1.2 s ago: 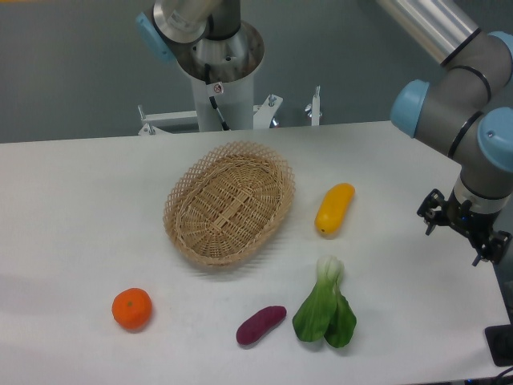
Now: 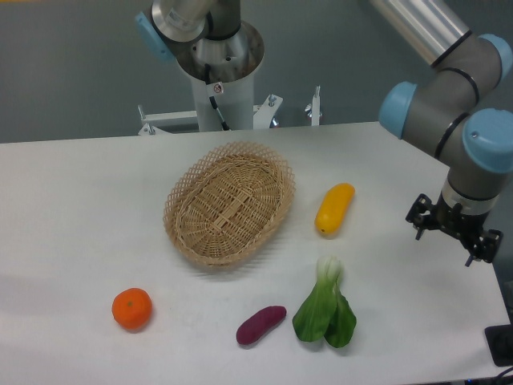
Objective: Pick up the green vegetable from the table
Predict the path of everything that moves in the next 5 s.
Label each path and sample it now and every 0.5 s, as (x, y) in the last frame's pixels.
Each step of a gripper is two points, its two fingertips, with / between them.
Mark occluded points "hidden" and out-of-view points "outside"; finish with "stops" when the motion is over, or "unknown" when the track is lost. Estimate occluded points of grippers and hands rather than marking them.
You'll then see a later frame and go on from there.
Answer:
green bok choy: (325, 309) (325, 309) (325, 309) (325, 309) (325, 309) (325, 309) (325, 308) (325, 308) (337, 306) (367, 302) (402, 288)
gripper: (468, 262)/(423, 237) (432, 273)/(386, 251) (392, 277)/(350, 255) (366, 278)/(326, 256) (356, 288)/(317, 268) (353, 293)/(313, 274) (353, 290)/(314, 272) (344, 287)/(327, 279) (353, 280)/(335, 271) (383, 279)/(364, 270) (425, 262)/(405, 252)

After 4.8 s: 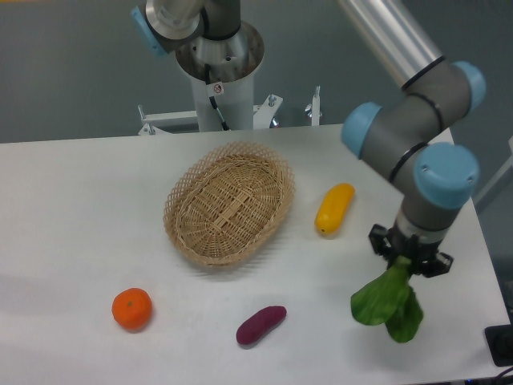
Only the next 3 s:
green bok choy: (390, 297) (418, 278) (429, 276) stops
gripper: (411, 276)/(391, 267) (437, 257)/(417, 246) (450, 256)/(430, 245) (448, 255)/(428, 243) (447, 255)/(427, 243) (445, 254)/(429, 244) (440, 251)/(434, 247)

